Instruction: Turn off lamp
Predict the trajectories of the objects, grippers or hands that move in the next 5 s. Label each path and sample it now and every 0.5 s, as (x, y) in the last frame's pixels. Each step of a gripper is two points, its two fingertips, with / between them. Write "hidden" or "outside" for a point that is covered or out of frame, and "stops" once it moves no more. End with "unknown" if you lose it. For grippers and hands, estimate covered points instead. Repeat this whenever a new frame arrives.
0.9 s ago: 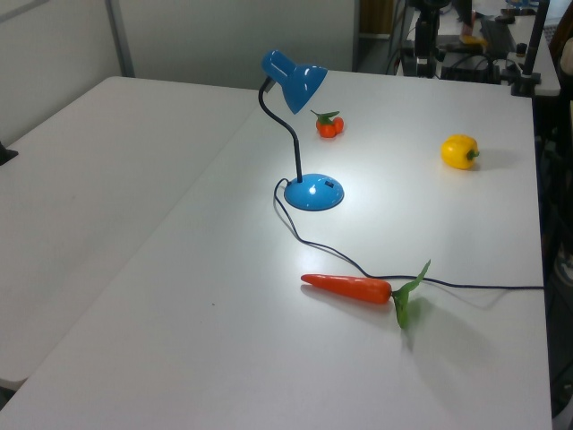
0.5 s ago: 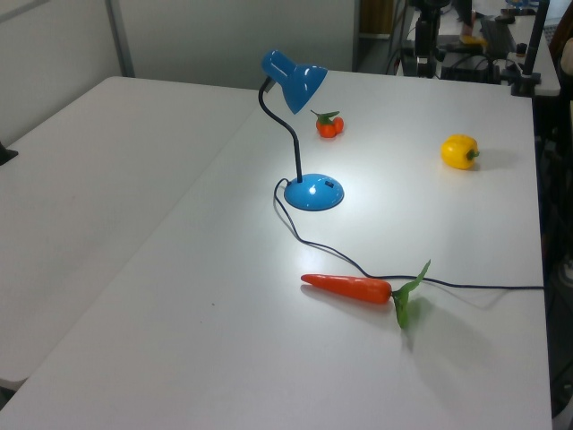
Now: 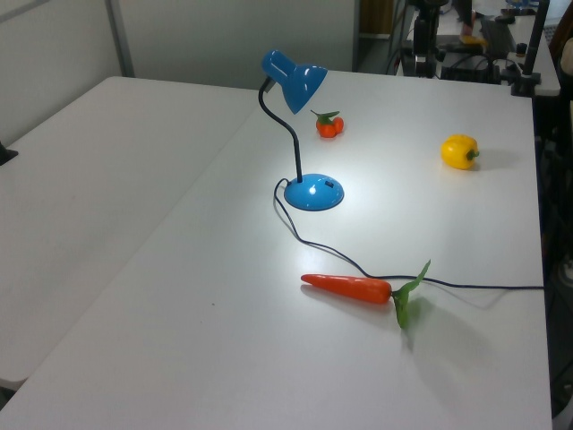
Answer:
gripper: (428, 55)/(421, 73) (421, 56)/(413, 73) (419, 66)/(415, 74) (417, 71)/(417, 71) (409, 95)/(409, 95) (389, 130)/(389, 130) (370, 153)/(369, 153) (351, 166)/(351, 166) (339, 174)/(339, 174) (333, 178)/(333, 178) (333, 182)/(333, 183)

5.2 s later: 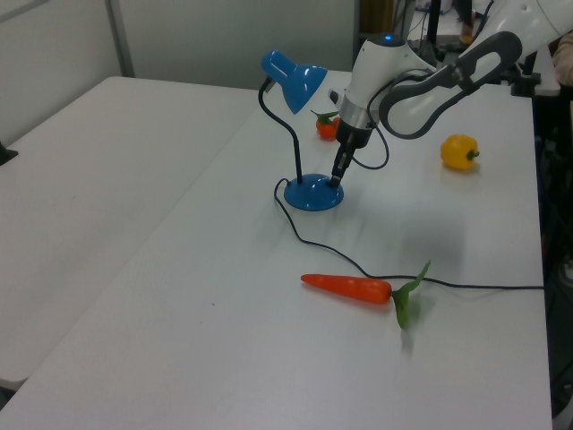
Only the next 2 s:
gripper: (335, 184)/(335, 184) (354, 189)/(354, 189) (380, 145)/(380, 146) (398, 103)/(398, 103) (406, 78)/(406, 78)

